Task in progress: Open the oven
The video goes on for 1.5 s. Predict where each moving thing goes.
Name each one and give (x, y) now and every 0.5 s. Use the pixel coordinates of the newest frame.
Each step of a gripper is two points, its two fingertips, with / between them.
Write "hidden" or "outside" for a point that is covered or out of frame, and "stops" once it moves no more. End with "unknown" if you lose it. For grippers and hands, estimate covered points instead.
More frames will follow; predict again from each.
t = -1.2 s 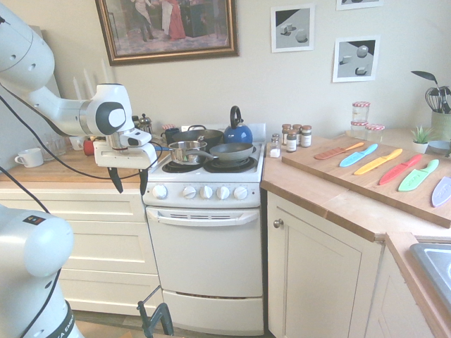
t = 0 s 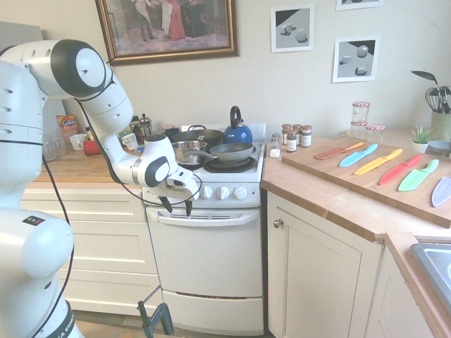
white oven door: (207, 252) (207, 252) (206, 254) (202, 263)
robot gripper: (171, 213)/(189, 216) (176, 218)/(193, 220) (183, 225)/(202, 227) (185, 272)/(209, 274)

